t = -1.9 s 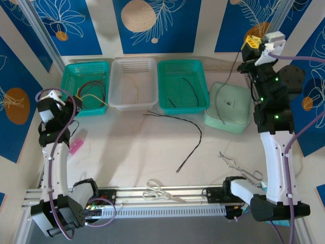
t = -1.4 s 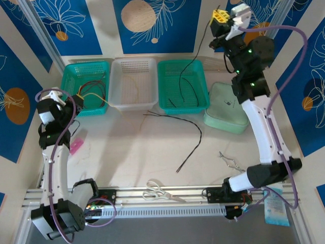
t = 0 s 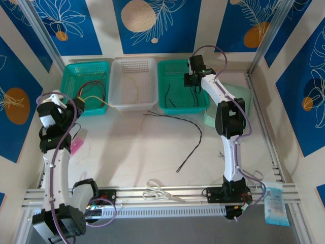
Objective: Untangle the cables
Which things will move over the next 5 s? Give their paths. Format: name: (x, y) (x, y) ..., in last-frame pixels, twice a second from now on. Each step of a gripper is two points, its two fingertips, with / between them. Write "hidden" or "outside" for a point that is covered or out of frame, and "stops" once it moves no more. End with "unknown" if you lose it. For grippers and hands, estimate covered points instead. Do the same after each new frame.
yellow cable: (104, 104) (104, 103) (111, 85) (115, 54) (121, 30) (126, 35) (133, 72) (135, 89) stops
robot's left gripper: (81, 100)/(82, 100) (81, 97)/(81, 97) (94, 80)/(94, 80) (96, 44)/(96, 43) (93, 9)/(93, 9) (103, 10)/(103, 9) (129, 75)/(129, 75) (133, 88)/(133, 88) (126, 83)/(142, 81) (128, 88)/(147, 91) (136, 133)/(152, 138)
robot's right gripper: (191, 81)/(191, 81) (184, 89)/(196, 89) (193, 63)/(208, 63) (195, 74)/(211, 73) (201, 73)/(217, 73) (211, 71)/(227, 72) (204, 78)/(220, 78) (204, 81)/(220, 81) (203, 90)/(219, 92) (192, 135)/(207, 137) (189, 160)/(196, 161)

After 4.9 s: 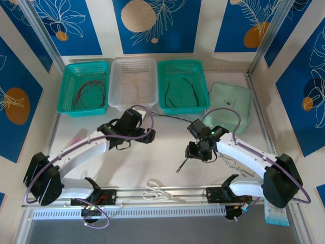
black cable: (183, 134) (183, 134) (183, 134) (183, 134) (182, 134) (181, 132) (179, 126) (177, 123) stops
black cable: (181, 133) (181, 133) (181, 133) (181, 133) (181, 133) (180, 132) (178, 126) (176, 123) (176, 123) (175, 123) (173, 121)
robot's left gripper: (135, 129)/(152, 134) (138, 141)/(153, 144) (135, 142)/(150, 145) (134, 141)/(150, 145) (134, 142)/(150, 145) (136, 143)/(151, 147) (159, 143)/(168, 146) (176, 141)/(179, 142) (178, 143)/(180, 144) (179, 143)/(179, 143) (170, 136)/(170, 136)
robot's right gripper: (190, 156)/(198, 157) (186, 166)/(190, 167) (183, 165)/(187, 166) (181, 164)/(184, 165) (182, 166)/(184, 166) (183, 165)/(183, 165) (185, 146)/(185, 146) (183, 137)/(184, 137) (182, 138)/(182, 138) (183, 138)/(183, 138) (189, 139)/(189, 139)

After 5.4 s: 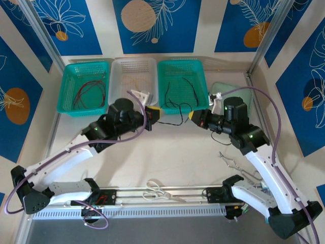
black cable: (176, 114) (186, 87) (160, 87) (134, 87) (146, 88) (150, 88) (153, 87) (157, 86) (172, 87) (194, 80) (218, 70)
black cable: (168, 117) (176, 87) (151, 88) (127, 89) (140, 91) (143, 92) (146, 91) (149, 91) (158, 89) (165, 87) (176, 75)
robot's left gripper: (160, 110)/(160, 110) (154, 80)/(154, 81) (131, 66)/(132, 66) (118, 67)/(118, 67) (128, 72)/(128, 72) (131, 74)/(131, 74) (132, 75)/(132, 75) (129, 76)/(129, 76) (127, 74)/(127, 74) (127, 71)/(127, 71) (124, 69)/(124, 69)
robot's right gripper: (191, 115)/(191, 115) (201, 79)/(201, 79) (220, 62)/(220, 62) (238, 60)/(238, 60) (178, 79)/(188, 82) (154, 77)/(165, 84) (146, 65)/(156, 73) (148, 72)/(148, 72) (173, 61)/(173, 61) (213, 58)/(213, 58) (236, 54)/(236, 54)

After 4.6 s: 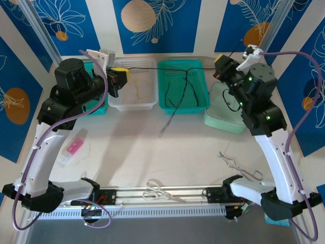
black cable: (198, 78) (222, 69) (231, 77) (240, 85) (240, 85) (227, 74) (215, 63) (203, 53) (186, 80) (181, 93) (180, 95)
black cable: (167, 86) (178, 73) (164, 80) (150, 86) (138, 92) (130, 96) (121, 100) (124, 104) (127, 105) stops
robot's left gripper: (127, 71)/(127, 71) (123, 70)/(123, 70) (110, 75)/(110, 75) (94, 83)/(94, 83) (82, 86)/(82, 86) (86, 84)/(86, 84) (93, 95)/(93, 95) (96, 101)/(96, 101) (99, 104)/(99, 104) (100, 106)/(100, 106) (101, 109)/(101, 109)
robot's right gripper: (221, 56)/(221, 56) (240, 52)/(241, 53) (257, 49)/(258, 49) (277, 49)/(278, 50) (296, 53)/(296, 53) (287, 41)/(288, 41) (234, 8)/(234, 8) outside (186, 59)/(186, 59) (180, 87)/(180, 87) (178, 88)/(186, 91)

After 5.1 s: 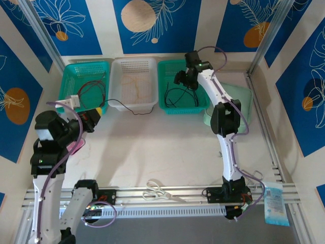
black cable: (127, 107) (125, 109) (122, 94) (145, 68) (182, 49) (179, 50) (190, 74) (186, 84) stops
robot's left gripper: (100, 109)/(100, 109) (95, 107)/(96, 107) (90, 72)/(90, 72) (127, 44)/(127, 44) (157, 9)/(157, 9) (169, 15)/(169, 15) (174, 60)/(175, 60) (167, 81)/(167, 81) (180, 95)/(180, 95) (178, 102)/(178, 102) (173, 94)/(183, 94)
robot's right gripper: (178, 83)/(189, 86) (189, 72)/(206, 78) (198, 80)/(214, 87) (203, 84)/(219, 92) (227, 85)/(241, 97) (229, 87)/(242, 99) (228, 88)/(241, 100) stops

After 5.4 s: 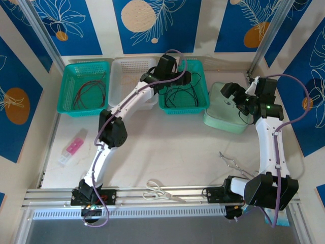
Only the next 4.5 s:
robot's left gripper: (179, 78)/(188, 77) (165, 91)/(180, 93) (125, 94)/(143, 98) (121, 101)/(138, 104) (121, 103)/(139, 106) (121, 106)/(138, 108) (119, 106)/(137, 108) (102, 115)/(121, 117) (97, 118)/(115, 120) (98, 117)/(116, 119)
robot's right gripper: (224, 90)/(237, 102) (207, 105)/(224, 109) (208, 114)/(225, 115) (198, 85)/(213, 91) (187, 75)/(198, 84) (172, 67)/(182, 76) (183, 72)/(194, 81) (202, 101)/(218, 103) (209, 112)/(225, 113) (207, 109)/(224, 108)

